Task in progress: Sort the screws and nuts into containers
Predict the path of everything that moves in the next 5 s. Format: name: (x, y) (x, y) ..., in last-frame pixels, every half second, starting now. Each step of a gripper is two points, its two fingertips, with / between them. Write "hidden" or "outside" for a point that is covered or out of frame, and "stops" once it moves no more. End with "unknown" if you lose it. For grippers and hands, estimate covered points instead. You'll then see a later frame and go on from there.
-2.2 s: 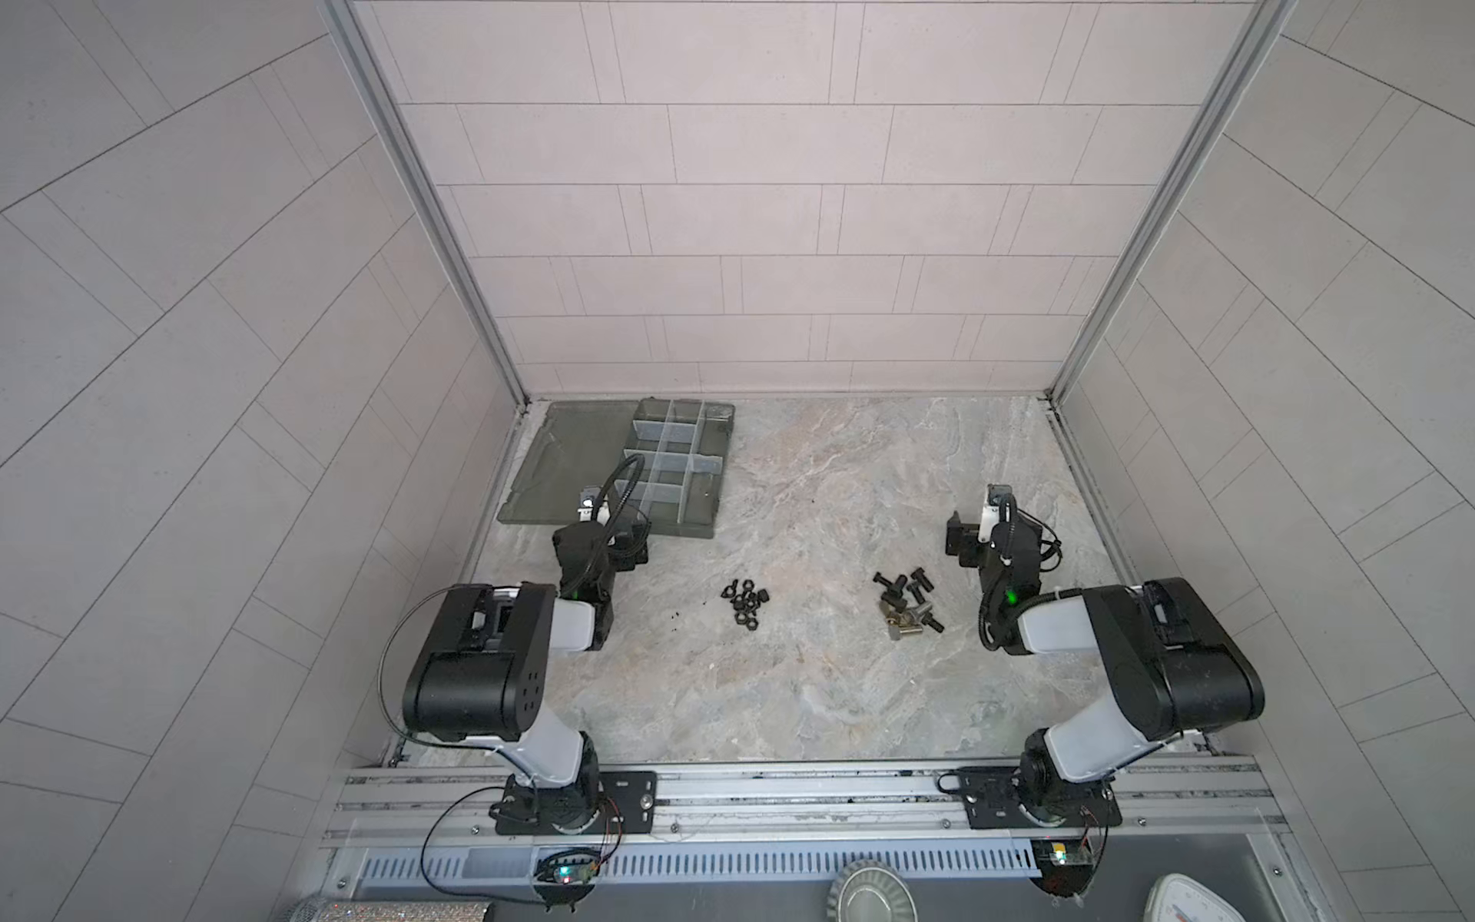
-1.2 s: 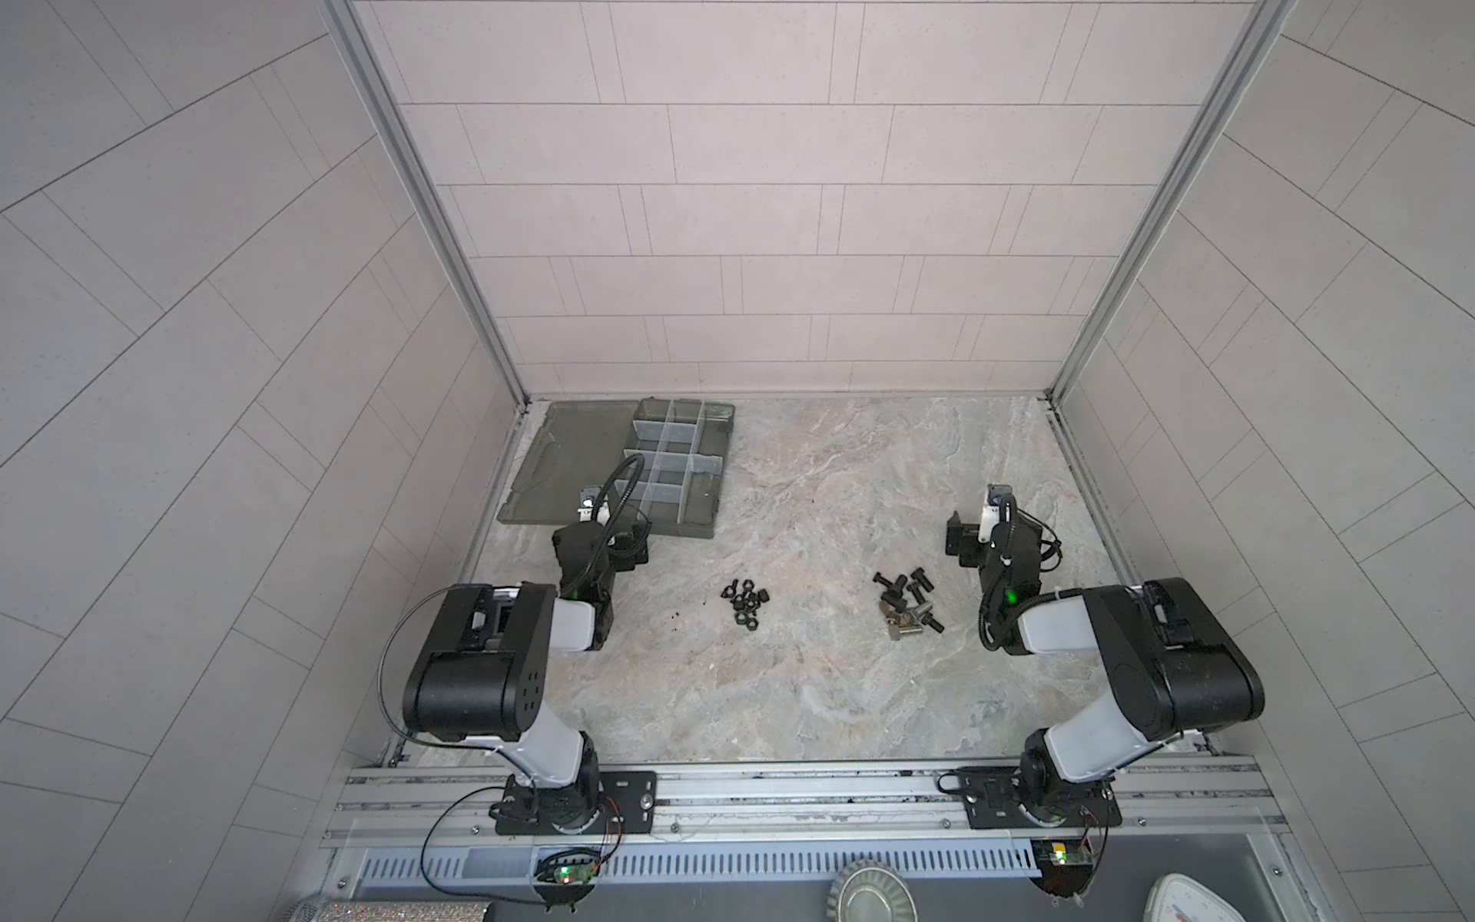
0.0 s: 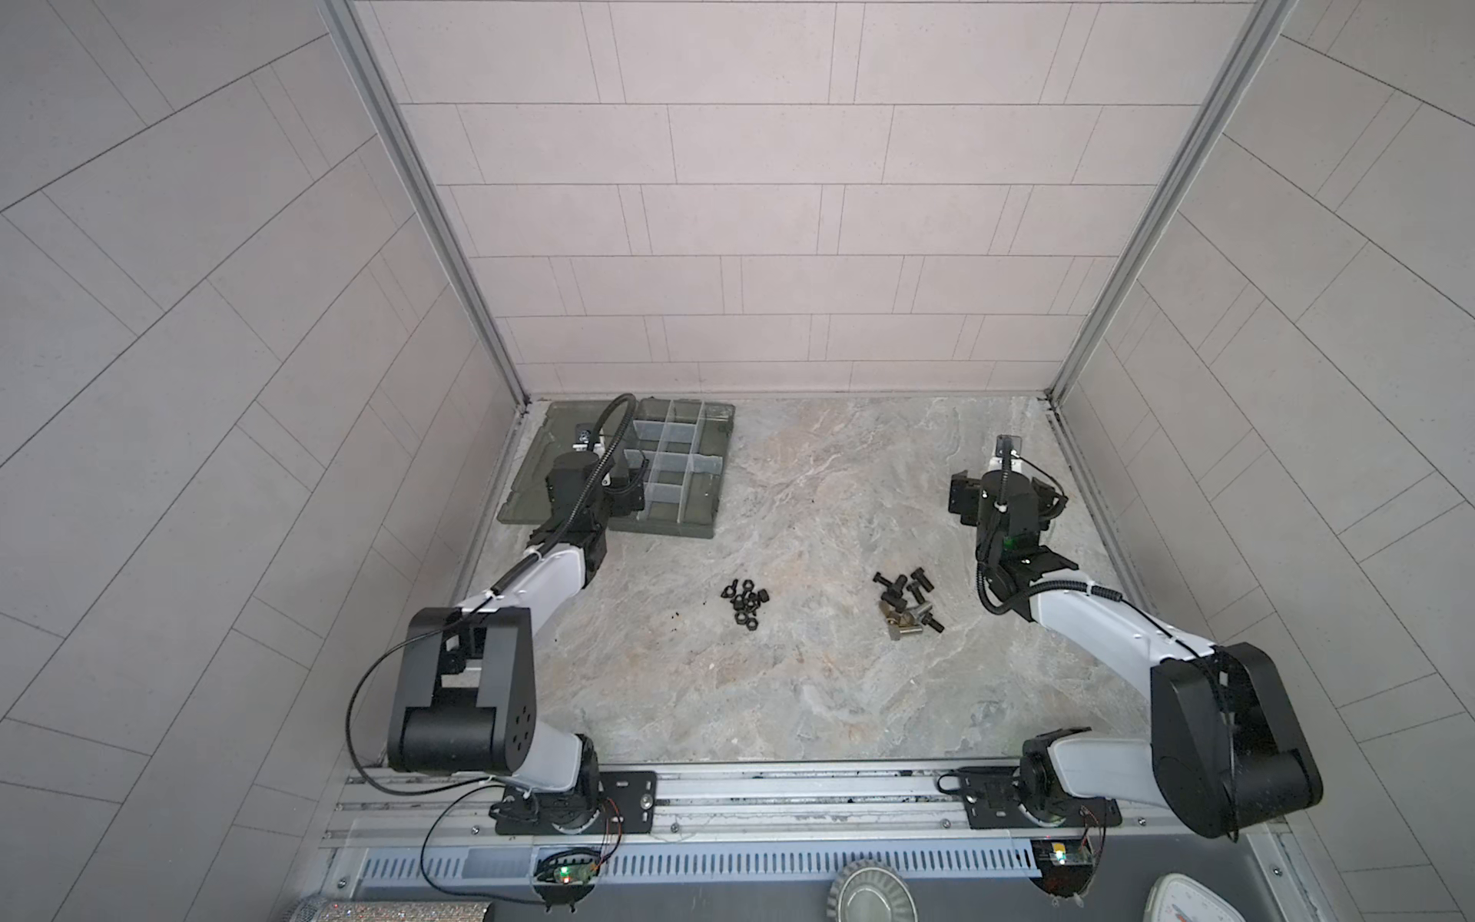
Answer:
grey compartment organizer box with open lid: (622, 466) (622, 466) (622, 466) (622, 466) (622, 466) (635, 468) (665, 474) (704, 481) (730, 488) stops
left gripper: (611, 484)/(641, 484) (618, 431)/(646, 431) (620, 434)/(646, 436) (620, 446)/(642, 449) (620, 458)/(638, 463) (635, 467)/(647, 471) (664, 475)/(673, 477) (699, 482)/(708, 485) (725, 487)/(734, 490) (726, 487)/(740, 491) (744, 462)/(751, 479)
right gripper: (952, 489)/(980, 489) (915, 480)/(943, 480) (895, 489)/(921, 486) (886, 494)/(912, 491) (877, 500)/(902, 496) (875, 505)/(900, 501) (884, 521)/(909, 515) (906, 542)/(930, 535) (925, 561)/(948, 554) (918, 568)/(941, 561) (914, 573)/(936, 566)

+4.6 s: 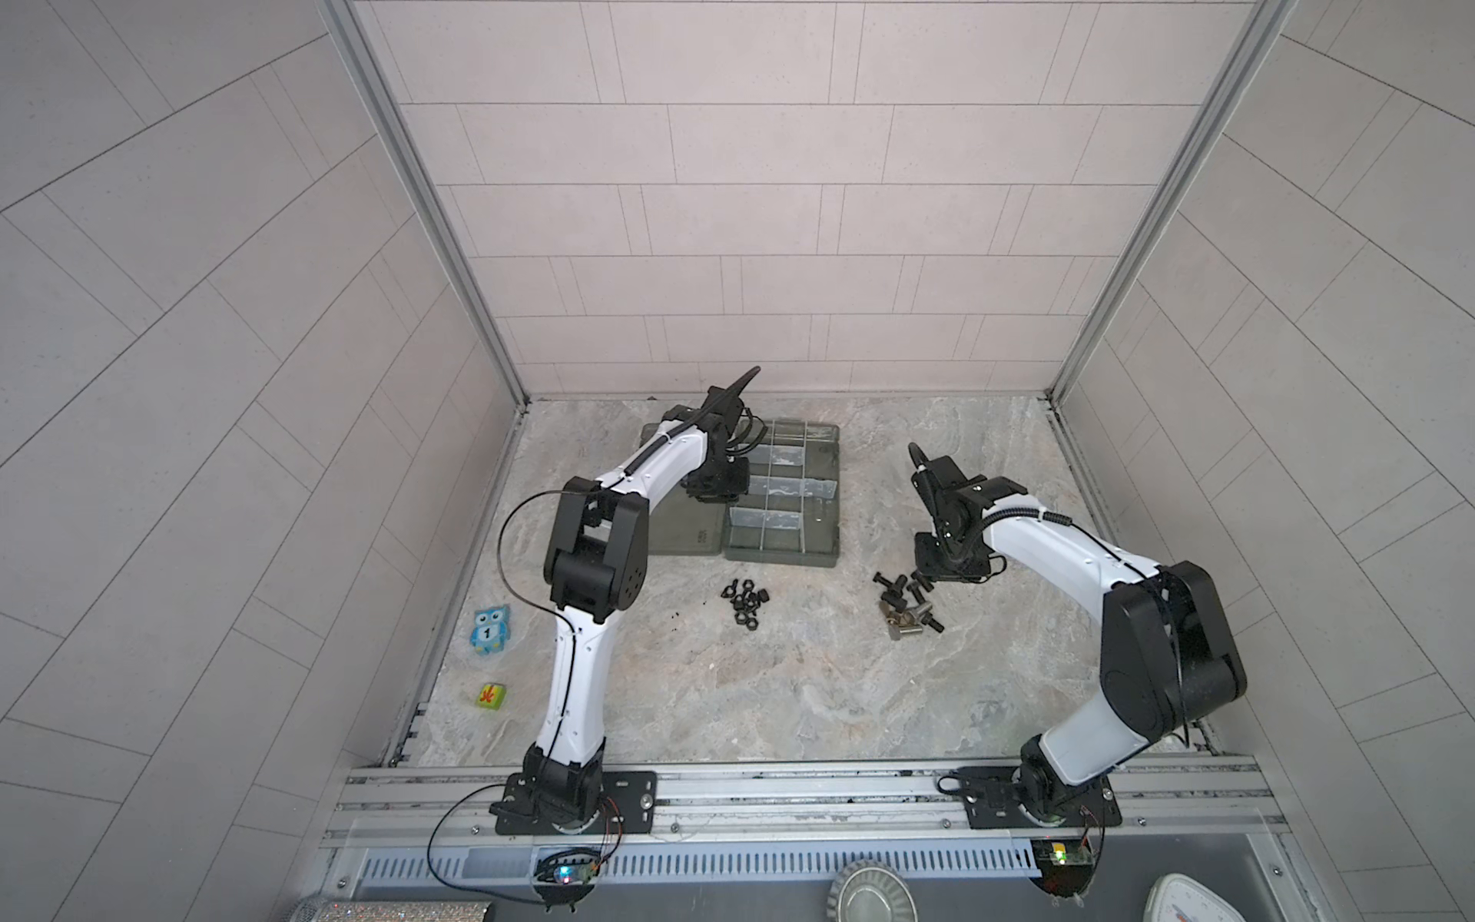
black bolt: (922, 579) (922, 579) (922, 579) (920, 575) hidden hidden hidden hidden (818, 473) hidden hidden
left gripper: (726, 486)/(742, 491) (747, 459)/(752, 477) (750, 466)/(746, 491) (749, 473)/(742, 498) (753, 464)/(748, 489) (756, 459)/(751, 484) (756, 460)/(751, 485) (755, 466)/(749, 492) (779, 493)/(769, 517) (853, 560)/(832, 583) (844, 567)/(825, 590)
right gripper: (917, 567)/(940, 560) (914, 574)/(935, 567) (913, 576)/(930, 571) (913, 575)/(925, 570) (893, 523)/(905, 519) (854, 482)/(865, 477) (823, 466)/(836, 461) (840, 471)/(855, 466) (882, 515)/(898, 510) (915, 585)/(931, 581) (909, 591)/(926, 586)

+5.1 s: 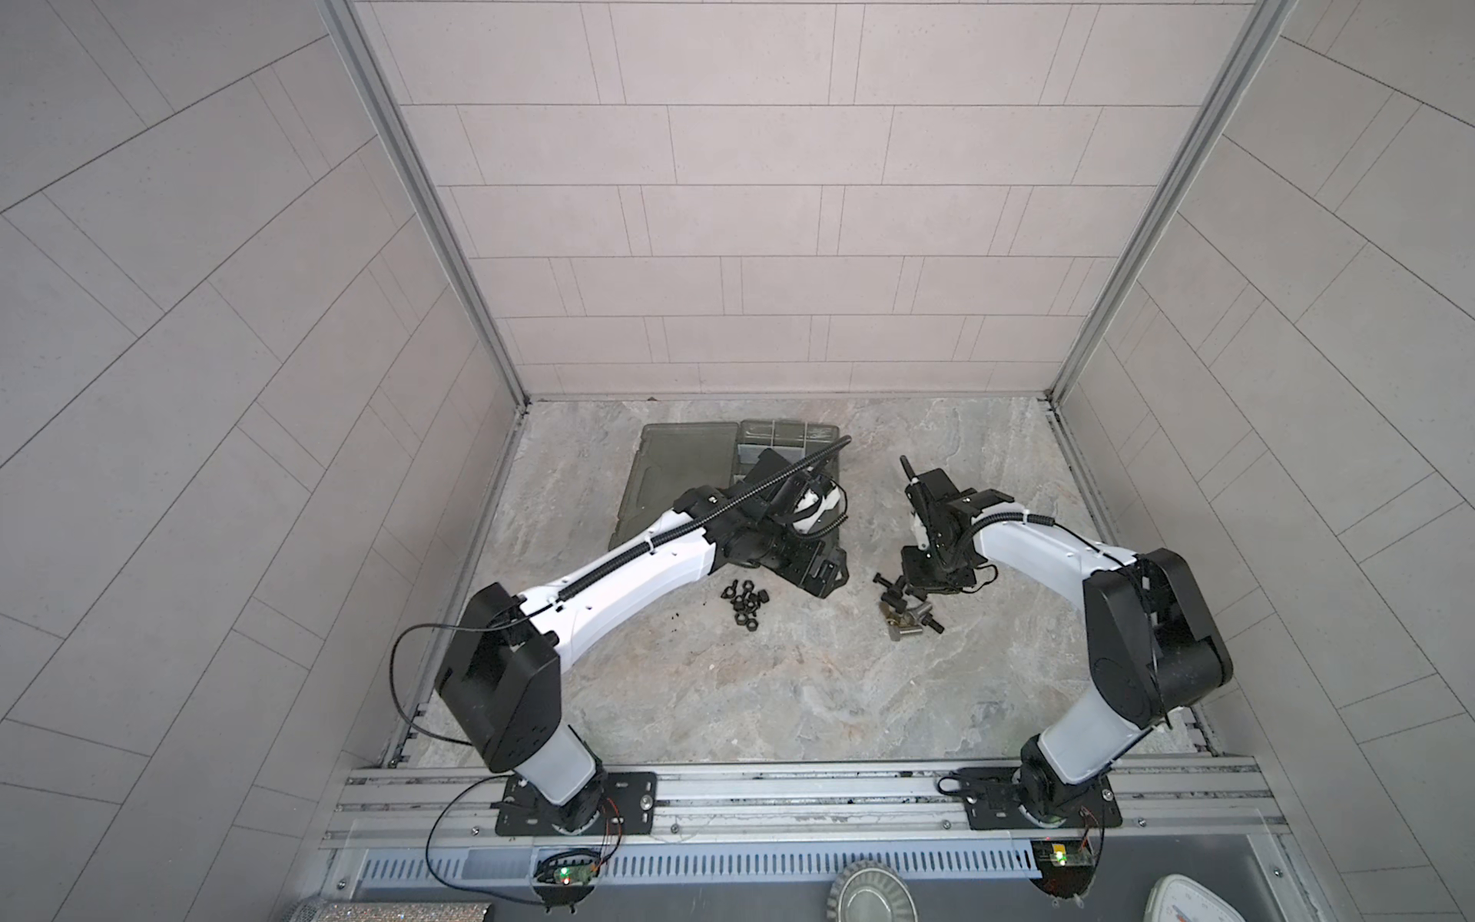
left gripper: (841, 569)/(823, 592) (835, 575)/(817, 598) (834, 576)/(816, 599) (838, 573)/(819, 596) (846, 562)/(827, 585) (850, 562)/(829, 585) (844, 567)/(824, 590) (838, 569)/(818, 592) (816, 550)/(799, 573) (770, 503)/(757, 526) (747, 499)/(736, 522)
right gripper: (908, 592)/(924, 588) (906, 592)/(922, 588) (910, 599)/(924, 595) (907, 586)/(921, 582) (906, 579)/(922, 574) (913, 580)/(930, 576) (907, 584)/(923, 578) (903, 582)/(917, 576) (898, 561)/(909, 556) (883, 516)/(895, 511) (850, 483)/(861, 479)

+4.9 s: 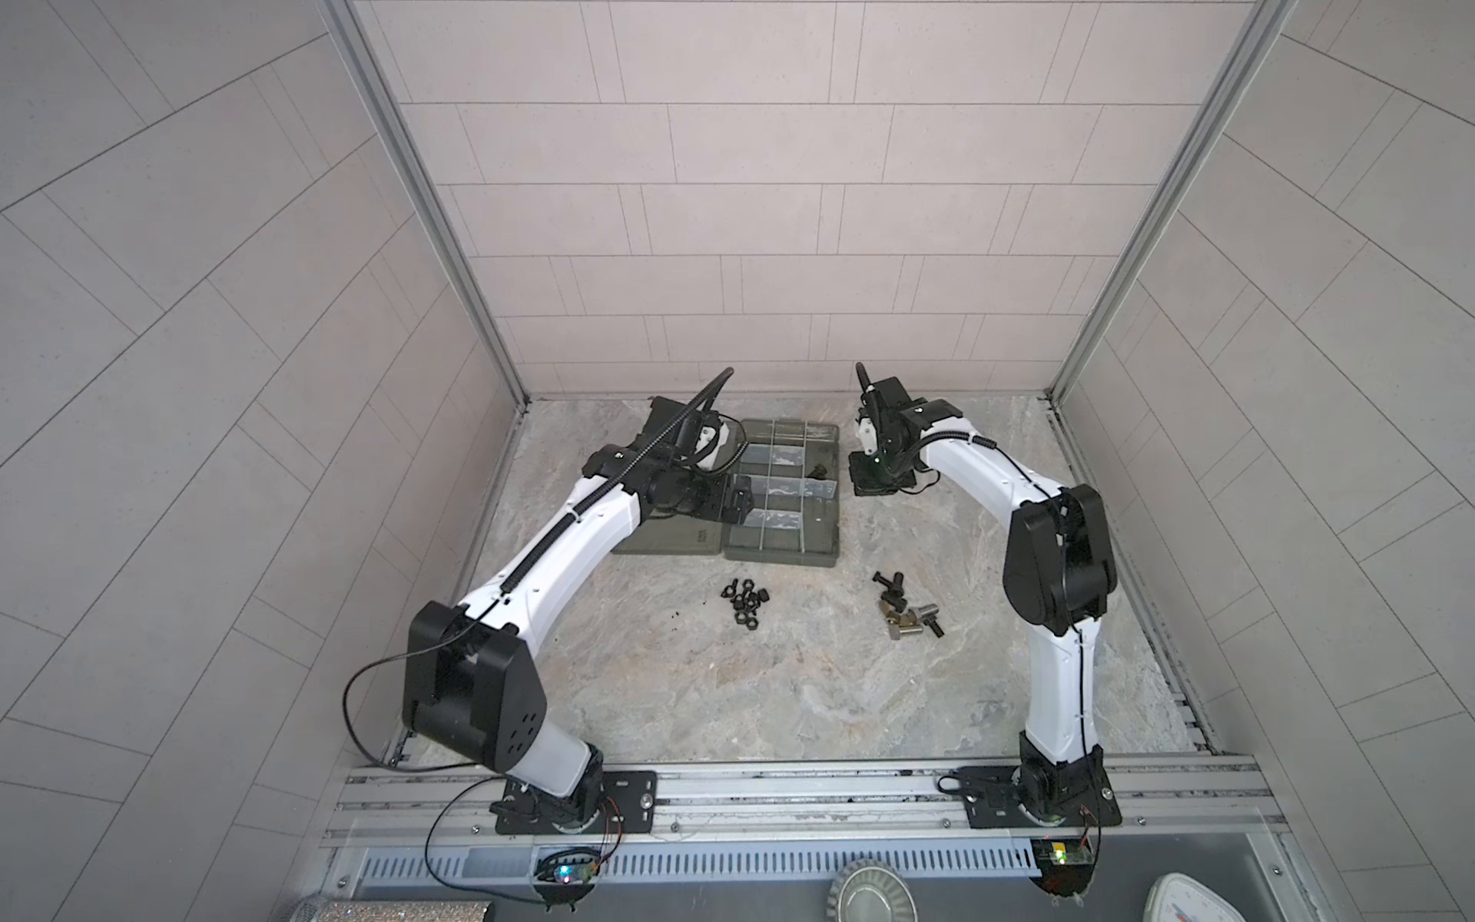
left gripper: (749, 498)/(737, 521) (740, 502)/(731, 526) (740, 501)/(731, 524) (740, 500)/(731, 523) (767, 520)/(755, 543) (782, 531)/(769, 554) (781, 530)/(767, 553) (784, 528)/(771, 551) (795, 521)/(780, 545) (803, 507)/(788, 531) (805, 497)/(791, 520)
right gripper: (857, 489)/(869, 484) (818, 461)/(830, 456) (839, 483)/(853, 478) (860, 505)/(876, 500) (887, 580)/(903, 574) (905, 626)/(921, 619) (915, 627)/(931, 620) (924, 628)/(940, 621) (925, 629)/(938, 622) (902, 576)/(914, 570) (872, 519)/(884, 514)

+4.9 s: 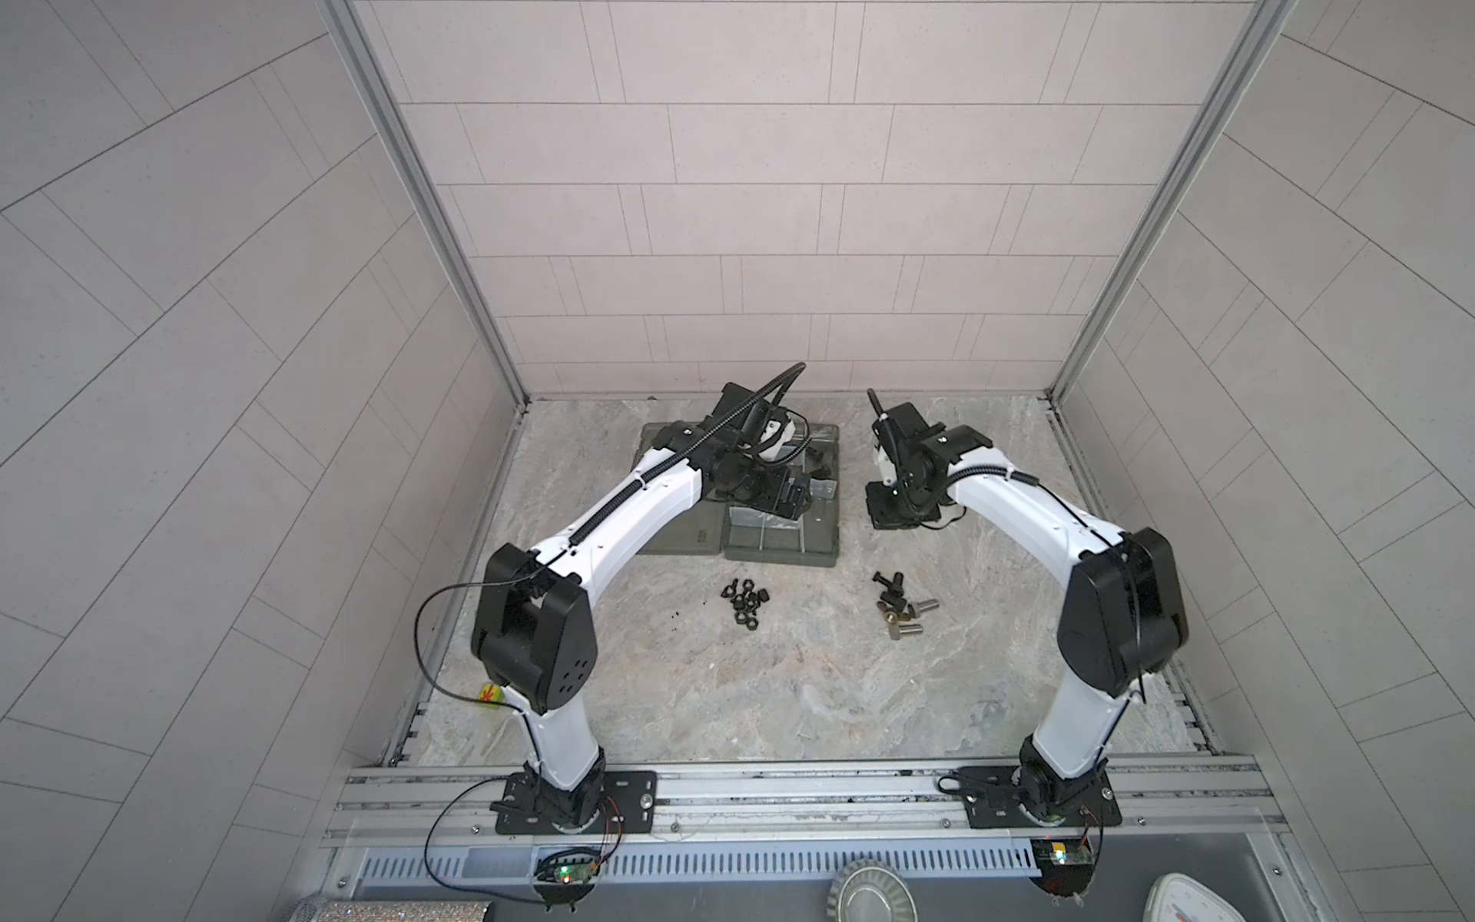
left gripper: (807, 496)/(793, 519) (796, 501)/(782, 524) (786, 506)/(772, 529) (779, 502)/(765, 525) (785, 502)/(772, 525) (796, 505)/(782, 528) (797, 507)/(784, 530) (796, 510)/(783, 533) (791, 515)/(777, 538) (783, 521)/(769, 544) (779, 521)/(765, 544)
right gripper: (878, 523)/(890, 519) (848, 500)/(860, 496) (817, 477)/(831, 473) (829, 478)/(845, 473) (873, 529)/(890, 524) (892, 596)/(908, 589) (885, 611)/(901, 604) (882, 611)/(897, 604) (880, 610)/(891, 605) (870, 596)/(881, 591) (838, 542)/(850, 537)

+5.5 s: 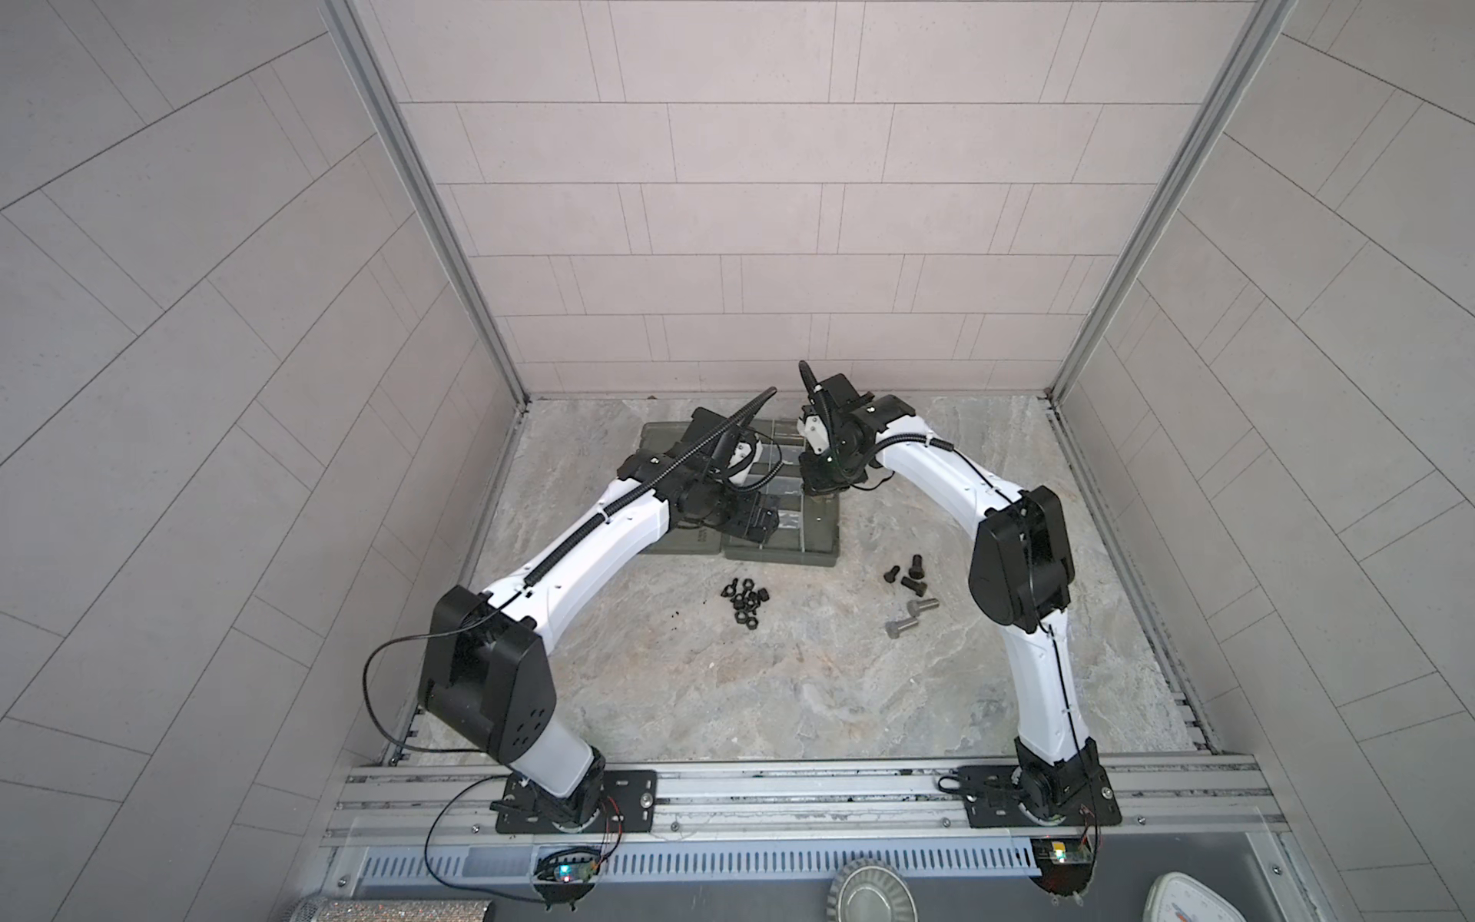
silver bolt: (924, 606) (924, 606) (924, 606) (924, 606) (924, 606) (924, 606) (922, 606) (924, 608) (926, 611) (906, 565) (894, 537)
left gripper: (774, 521)/(761, 544) (772, 521)/(758, 544) (771, 519)/(757, 542) (798, 526)/(783, 549) (842, 541)/(824, 564) (849, 542)/(830, 565) (844, 542)/(826, 565) (838, 545)/(820, 568) (832, 549)/(814, 572) (802, 517)/(786, 540) (784, 498)/(770, 521)
right gripper: (807, 489)/(818, 484) (797, 474)/(810, 469) (795, 467)/(810, 462) (830, 505)/(847, 500) (893, 574)/(909, 569) (913, 591)/(927, 598) (915, 596)/(927, 607) (918, 600)/(927, 612) (922, 604)/(929, 615) (902, 558)/(910, 568) (890, 530)/(899, 539)

